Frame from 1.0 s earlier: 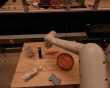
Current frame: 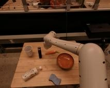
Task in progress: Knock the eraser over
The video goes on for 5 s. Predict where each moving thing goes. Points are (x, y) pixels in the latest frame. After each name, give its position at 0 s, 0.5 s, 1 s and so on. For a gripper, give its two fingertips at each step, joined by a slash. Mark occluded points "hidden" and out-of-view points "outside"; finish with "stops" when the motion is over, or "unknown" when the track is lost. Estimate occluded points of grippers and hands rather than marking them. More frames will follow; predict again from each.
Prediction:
robot's right gripper: (46, 48)/(44, 47) (45, 48)/(44, 47) (45, 49)/(43, 48) (44, 49)/(43, 48) (44, 49)/(42, 48) (43, 49)/(42, 48) (43, 49)/(41, 48) (42, 50)/(41, 49) (42, 50)/(40, 49) stops

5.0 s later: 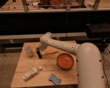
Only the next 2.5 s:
black whiteboard eraser: (39, 53) (39, 53) (38, 53) (37, 54) (36, 55) (35, 56)

